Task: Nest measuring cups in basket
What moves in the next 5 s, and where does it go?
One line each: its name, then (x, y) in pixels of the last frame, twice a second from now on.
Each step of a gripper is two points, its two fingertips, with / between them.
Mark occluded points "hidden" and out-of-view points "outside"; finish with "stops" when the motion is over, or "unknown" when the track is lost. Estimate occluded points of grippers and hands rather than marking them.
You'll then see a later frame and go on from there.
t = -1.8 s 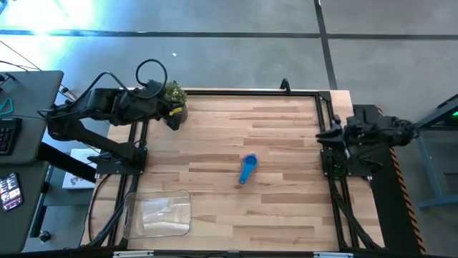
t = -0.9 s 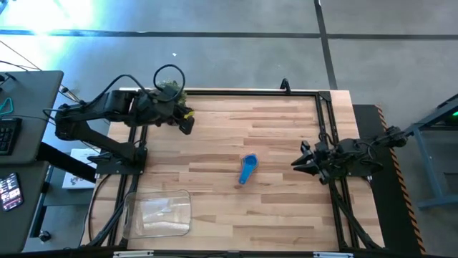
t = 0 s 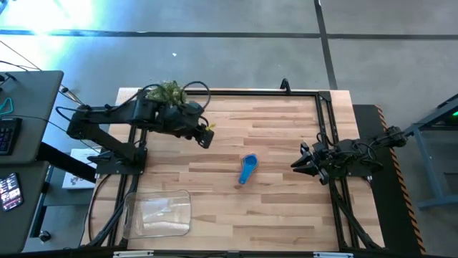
blue nested measuring cups: (248, 167) (248, 167) (248, 167) (248, 167) (248, 167) (248, 167) (248, 167) (247, 168) (244, 169) (242, 171) (229, 174)
robot's left gripper: (209, 132)/(211, 133) (224, 149)/(226, 151) (233, 164)/(234, 165) (243, 167)/(245, 169) (261, 164)/(262, 166) (262, 162)/(264, 164) (253, 157)/(254, 159) (250, 160)/(251, 162) (248, 161)/(249, 163) (241, 162)/(242, 164) (226, 168)/(227, 169)

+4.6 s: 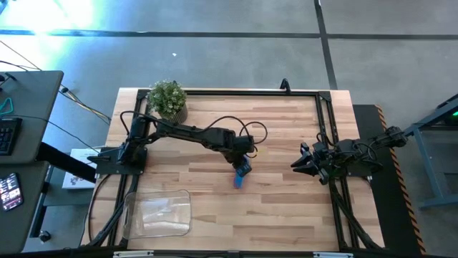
blue nested measuring cups: (241, 171) (226, 175) (215, 179) stops
robot's left gripper: (238, 164)/(240, 165) (222, 169)/(224, 171) (213, 172)/(215, 174) (214, 174)/(216, 175) (223, 187)/(224, 189) (220, 188)/(221, 190) (222, 190)/(224, 192) (215, 186)/(218, 187) (210, 189)/(214, 189) (205, 188)/(218, 189) (204, 187)/(219, 189)

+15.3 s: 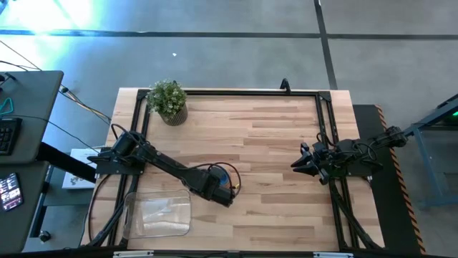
robot's left gripper: (212, 190)/(219, 193) (220, 192)/(227, 196) (220, 194)/(228, 197) (225, 197)/(231, 198) (227, 201)/(234, 201) (220, 196)/(230, 196) (220, 197)/(232, 197) (222, 195)/(236, 195) (222, 196)/(235, 196) (217, 196)/(231, 196) (218, 194)/(226, 195)

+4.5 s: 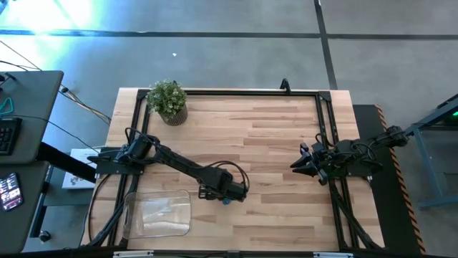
robot's left gripper: (217, 196)/(231, 196) (218, 194)/(226, 195) (218, 194)/(224, 195) (218, 195)/(223, 196) (218, 196)/(223, 198) (218, 196)/(223, 199) (219, 196)/(223, 199) (219, 197)/(223, 200) (222, 199)/(226, 203) (225, 200)/(228, 203) (225, 202)/(227, 204)

